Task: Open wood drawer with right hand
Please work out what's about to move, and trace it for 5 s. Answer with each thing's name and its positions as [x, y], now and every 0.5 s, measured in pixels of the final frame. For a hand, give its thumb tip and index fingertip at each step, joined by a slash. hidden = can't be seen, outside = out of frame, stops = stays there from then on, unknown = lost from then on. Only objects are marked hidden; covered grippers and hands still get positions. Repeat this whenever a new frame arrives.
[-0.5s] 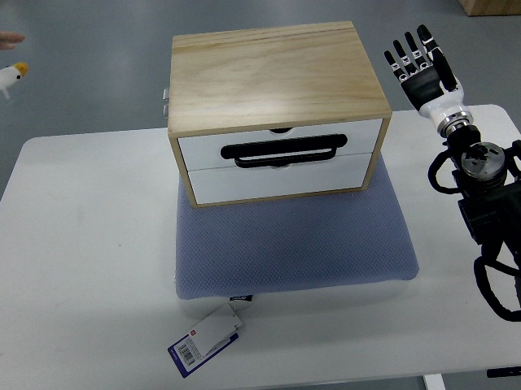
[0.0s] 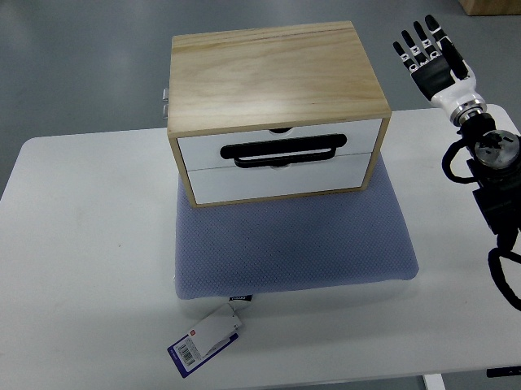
white-fronted wooden drawer with black handle: [281, 145] [281, 145] [281, 145] [281, 145] [281, 145] [281, 145] [281, 145] [281, 146] [281, 150] [282, 156] [283, 162]
right robot hand: [445, 40]/[429, 16] [359, 30]/[339, 8] [272, 20]/[249, 0] [289, 106]/[272, 72] [294, 168]/[283, 127] [293, 188]/[285, 144] [298, 192]/[291, 147] [305, 197]/[298, 152] [310, 207]/[301, 164] [313, 216]/[299, 177] [315, 226]/[298, 190]

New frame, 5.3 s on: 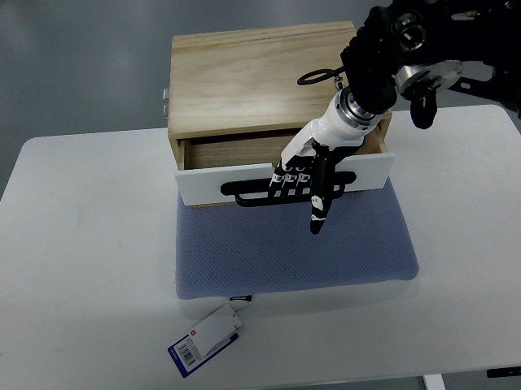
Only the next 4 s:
white-fronted wooden drawer with black handle: [283, 165] [286, 169] [287, 173] stops
right robot hand: [314, 233]/[297, 197] [323, 239]/[304, 203] [327, 249]/[305, 214] [323, 255]/[301, 221] [320, 215]/[306, 178] [327, 115]/[317, 88] [366, 17]/[353, 2] [428, 25]/[414, 4] [465, 31]/[451, 6]

